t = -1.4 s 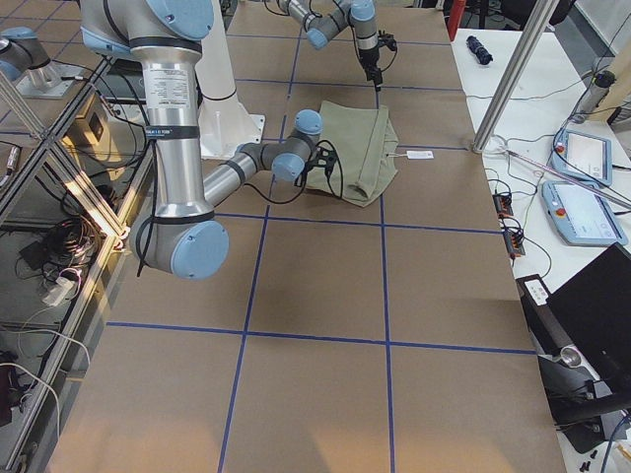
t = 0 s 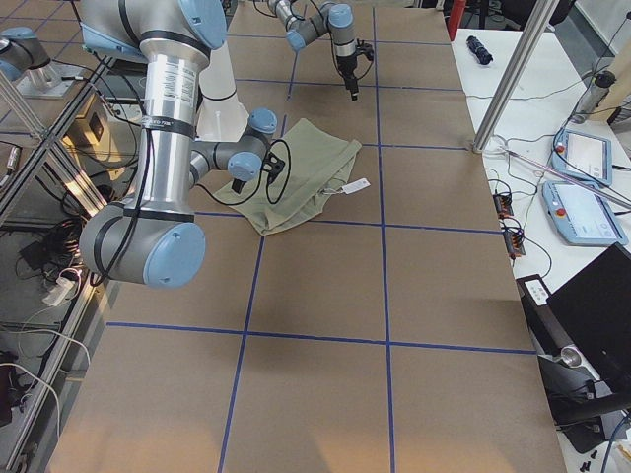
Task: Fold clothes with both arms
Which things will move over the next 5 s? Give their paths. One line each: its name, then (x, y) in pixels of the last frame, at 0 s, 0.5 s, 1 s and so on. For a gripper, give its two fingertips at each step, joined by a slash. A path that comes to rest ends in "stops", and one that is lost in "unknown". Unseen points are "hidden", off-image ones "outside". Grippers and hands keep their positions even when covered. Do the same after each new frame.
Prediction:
olive green shirt: (290, 176) (290, 176) (290, 176) (290, 176) (294, 174) (301, 170) (308, 166) (330, 155) (351, 145) (357, 145) (362, 145)
robot's left gripper: (352, 90)/(357, 100) (315, 105)/(320, 115) (297, 114)/(303, 124) (298, 118)/(304, 127) (300, 122)/(304, 128) (305, 124)/(306, 124) (329, 115)/(329, 115) (361, 108)/(361, 108) (398, 103)/(398, 103) (421, 114)/(421, 114) (425, 110)/(429, 116)
robot's right gripper: (248, 176)/(236, 192) (279, 161)/(267, 180) (291, 152)/(280, 172) (292, 152)/(281, 172) (293, 152)/(281, 172) (293, 152)/(281, 172) (296, 152)/(284, 172) (298, 150)/(287, 170) (299, 148)/(287, 168) (300, 149)/(289, 169) (307, 145)/(297, 165)

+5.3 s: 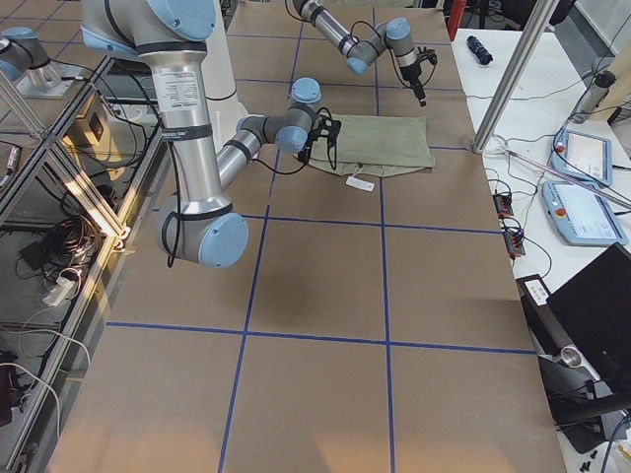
robot's left gripper: (419, 99)/(424, 108) (396, 74)/(399, 83) (384, 63)/(386, 72) (382, 64)/(384, 73) (382, 65)/(384, 74) (382, 65)/(384, 74) (382, 66)/(383, 74) stops
robot's right gripper: (314, 142)/(306, 162) (320, 132)/(317, 150) (321, 126)/(324, 142) (315, 136)/(322, 149) (312, 142)/(319, 154) (311, 143)/(318, 155) (309, 146)/(316, 158) (309, 153)/(316, 165) (304, 167)/(311, 179) (314, 153)/(320, 166) (341, 142)/(348, 154)

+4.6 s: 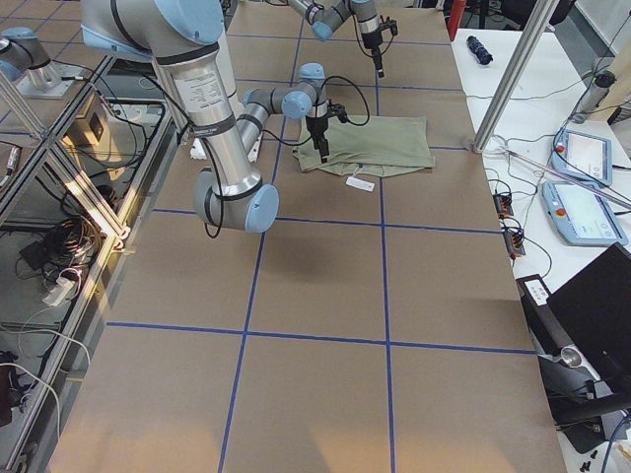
robot's right gripper: (318, 149)/(325, 162) (345, 142)/(352, 154) (358, 143)/(365, 154) (358, 149)/(363, 158) (355, 151)/(360, 158) (355, 153)/(358, 158) (356, 156)/(356, 157) (355, 158)/(355, 158) (351, 163)/(352, 163) stops

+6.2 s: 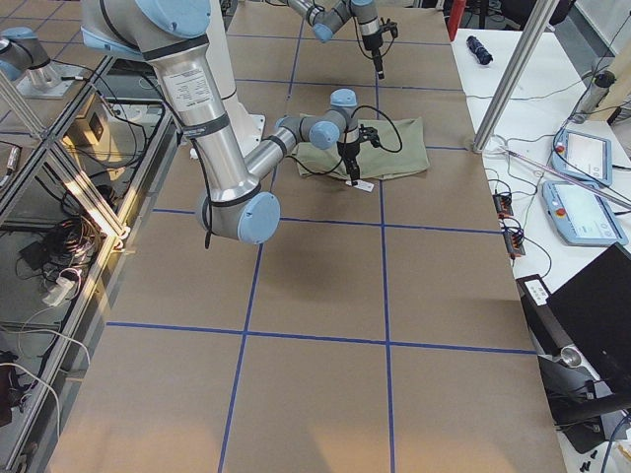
robot's left gripper: (380, 71)/(381, 80) (380, 71)/(381, 80) (380, 70)/(382, 78) (381, 69)/(382, 78) (381, 69)/(382, 77) (382, 68)/(383, 77) (382, 68)/(383, 77) (382, 68)/(383, 77) (373, 69)/(376, 75) (334, 88)/(341, 92) (314, 108)/(320, 114)
robot's right gripper: (350, 175)/(355, 185) (364, 160)/(371, 174) (386, 157)/(395, 170) (391, 163)/(401, 175) (390, 167)/(400, 179) (389, 168)/(399, 180) (394, 173)/(406, 185) (400, 184)/(413, 197) (396, 162)/(408, 177) (374, 144)/(383, 161) (367, 138)/(373, 157)

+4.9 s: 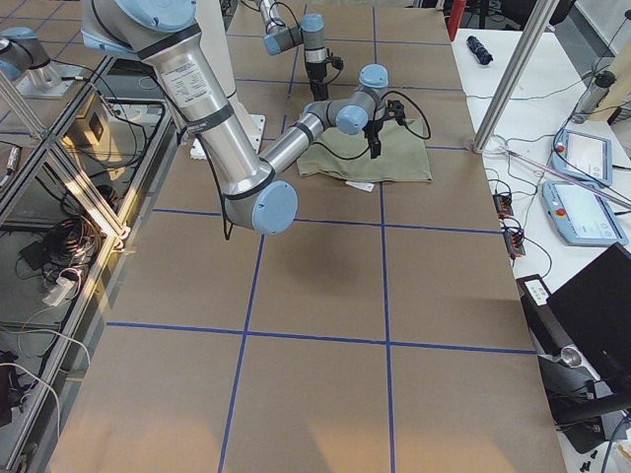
robot's left gripper: (316, 106)/(323, 111) (311, 113)/(316, 119) (310, 116)/(314, 122) (308, 117)/(312, 122) (305, 119)/(308, 124) (307, 121)/(307, 122) (306, 114)/(306, 114) stops
robot's right gripper: (367, 139)/(373, 158) (366, 139)/(372, 158) (365, 140)/(371, 159) (365, 140)/(371, 159) (365, 140)/(371, 159) (365, 139)/(370, 158) (349, 132)/(350, 151) (313, 139)/(306, 157) (301, 153)/(289, 168) (297, 160)/(285, 174) (294, 161)/(285, 173)

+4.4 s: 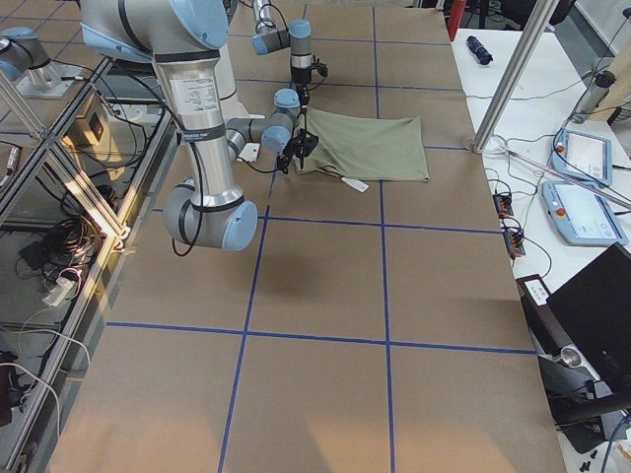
olive green shirt: (361, 147) (361, 147) (360, 147) (360, 147) (360, 147) (359, 146) (358, 145) (357, 144) (346, 142) (329, 138) (334, 139)
robot's left gripper: (303, 114)/(303, 114) (303, 114)/(303, 114) (303, 114)/(303, 114) (303, 114)/(304, 114) (303, 114)/(304, 114) (303, 114)/(304, 114) (303, 114)/(304, 114) (303, 112)/(303, 112) (284, 102)/(284, 103) (267, 87)/(267, 87) (298, 89)/(298, 89)
robot's right gripper: (297, 159)/(286, 174) (295, 161)/(284, 174) (299, 155)/(289, 168) (300, 156)/(289, 170) (299, 157)/(289, 170) (297, 160)/(291, 167) (296, 159)/(295, 160) (296, 151)/(295, 152) (282, 138)/(282, 139) (271, 127)/(271, 128) (304, 127)/(303, 128)

